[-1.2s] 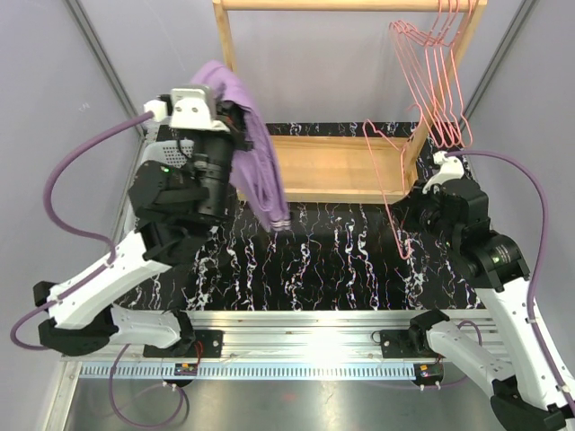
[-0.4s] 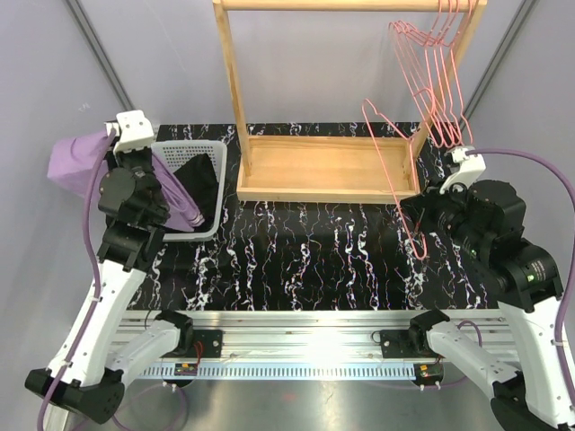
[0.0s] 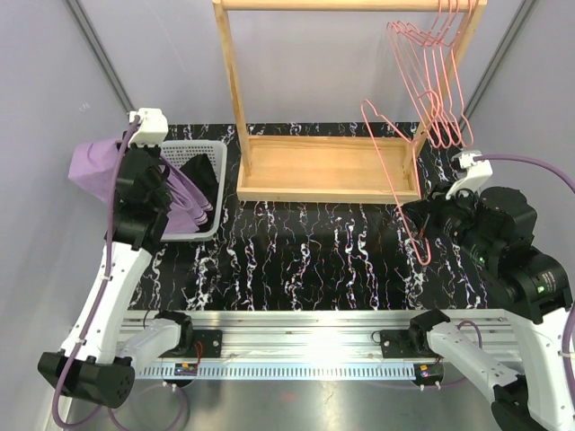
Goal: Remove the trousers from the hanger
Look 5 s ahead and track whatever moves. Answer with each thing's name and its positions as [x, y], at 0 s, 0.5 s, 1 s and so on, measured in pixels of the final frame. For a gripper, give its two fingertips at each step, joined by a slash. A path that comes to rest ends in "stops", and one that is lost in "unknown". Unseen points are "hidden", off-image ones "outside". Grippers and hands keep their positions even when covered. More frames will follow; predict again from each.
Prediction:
purple trousers: [142, 184] [119, 164] [121, 185] [149, 189] [175, 189] stops
pink hanger: [401, 170] [398, 172] [393, 177] [389, 186] [387, 193] [388, 193] [386, 190] [385, 189] [382, 189] [381, 183] [395, 126]
robot's left gripper: [121, 145]/[121, 145] [82, 119]/[82, 119] [104, 143]/[104, 143] [161, 153]/[161, 153] [188, 161]/[188, 161] [171, 149]/[196, 158] [143, 152]/[172, 147] [168, 155]/[197, 152] [173, 177]/[198, 168] [172, 173]/[199, 165] [143, 128]/[175, 116]
robot's right gripper: [405, 205]/[405, 205] [403, 207]/[403, 207] [399, 213]/[400, 213] [396, 228]/[396, 228] [396, 238]/[396, 238] [398, 234]/[398, 234] [395, 231]/[395, 231] [394, 229]/[394, 229] [393, 229]/[393, 229] [389, 223]/[389, 223] [395, 164]/[396, 164]

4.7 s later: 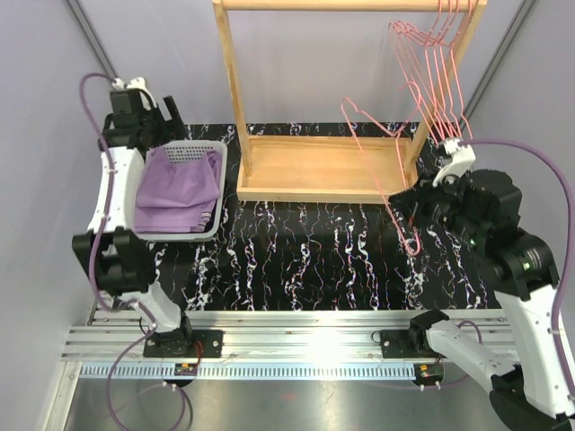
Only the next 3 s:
pink hanger: [388, 165] [401, 92] [409, 79] stops
robot's left gripper: [156, 140]/[185, 130] [143, 160]/[178, 152] [139, 209]/[177, 205] [138, 217]/[177, 214] [127, 225]/[168, 221] [112, 243]/[155, 239] [116, 249]/[158, 244]
robot's right gripper: [391, 198]/[392, 198] [398, 128]/[399, 128] [404, 96]/[404, 96] [386, 107]/[406, 109] [419, 136]/[461, 139] [437, 222]/[479, 227] [442, 233]/[484, 238]

